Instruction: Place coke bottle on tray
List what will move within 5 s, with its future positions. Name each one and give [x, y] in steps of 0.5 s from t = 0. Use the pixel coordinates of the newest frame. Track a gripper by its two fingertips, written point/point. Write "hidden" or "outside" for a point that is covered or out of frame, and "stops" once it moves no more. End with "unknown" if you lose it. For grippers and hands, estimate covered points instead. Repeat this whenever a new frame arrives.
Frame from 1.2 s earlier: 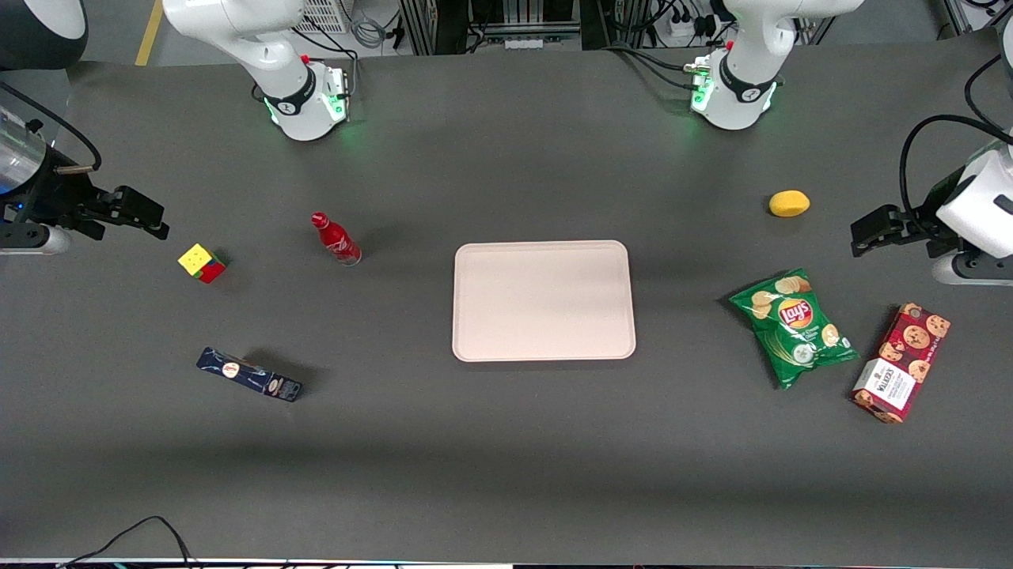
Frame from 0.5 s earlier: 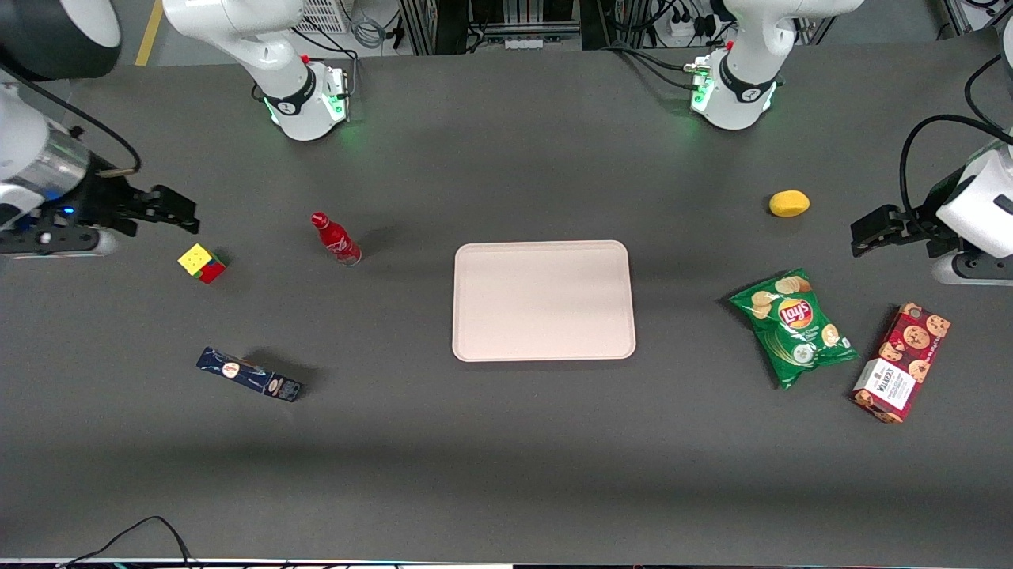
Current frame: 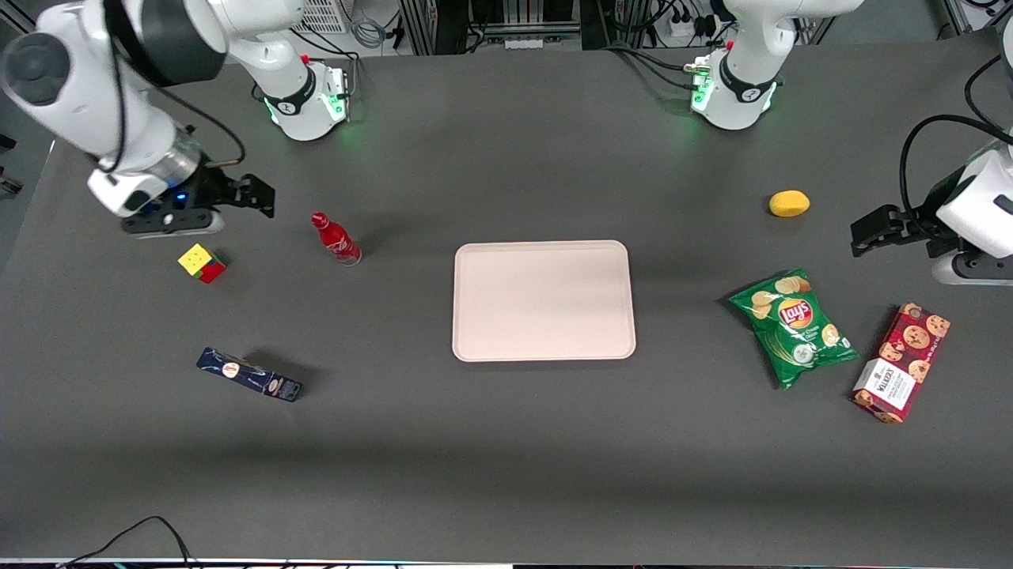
red coke bottle: [336, 239] [336, 239] [336, 239] [336, 239] [336, 239] [336, 239] [336, 237] [337, 234] [351, 232] [369, 229] [414, 256]
gripper: [224, 217]/[274, 212] [267, 213]/[314, 208] [280, 222]/[324, 217] [293, 230]/[336, 224] [299, 229]/[342, 222] [304, 229]/[341, 223] [315, 229]/[333, 226] [318, 224]/[332, 222] [307, 214]/[324, 211] [344, 213]/[362, 211] [435, 236]/[453, 236]

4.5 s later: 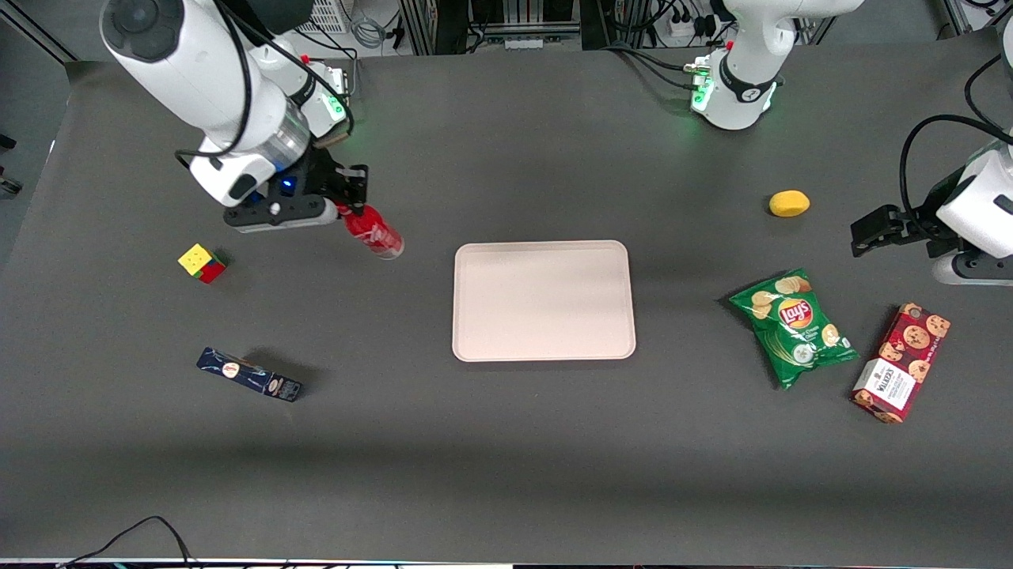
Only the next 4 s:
red coke bottle: [369, 229] [414, 256] [459, 283] [481, 298] stops
gripper: [343, 213]/[362, 211] [435, 236]/[453, 236] [456, 275]/[473, 275] [469, 290]/[485, 291] [469, 292]/[485, 292] [455, 292]/[495, 294] [376, 303]/[427, 310] [254, 281]/[308, 282] [151, 239]/[204, 240]

